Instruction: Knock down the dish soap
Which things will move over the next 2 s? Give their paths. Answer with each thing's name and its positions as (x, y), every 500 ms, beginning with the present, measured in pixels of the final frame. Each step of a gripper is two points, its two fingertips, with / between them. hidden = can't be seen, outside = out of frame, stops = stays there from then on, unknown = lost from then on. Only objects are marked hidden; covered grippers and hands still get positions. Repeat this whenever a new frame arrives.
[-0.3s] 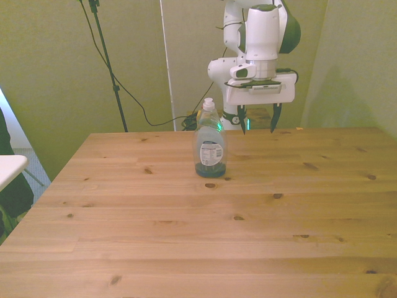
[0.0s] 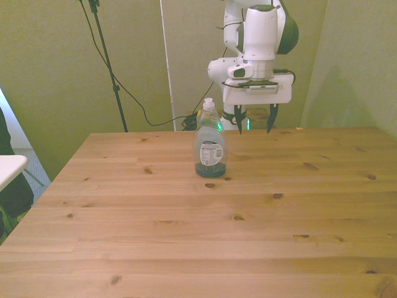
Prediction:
gripper: (241, 131)/(266, 130) (211, 123)/(236, 124) (207, 120)/(222, 121) (210, 124)/(213, 124) (204, 139)/(204, 139)

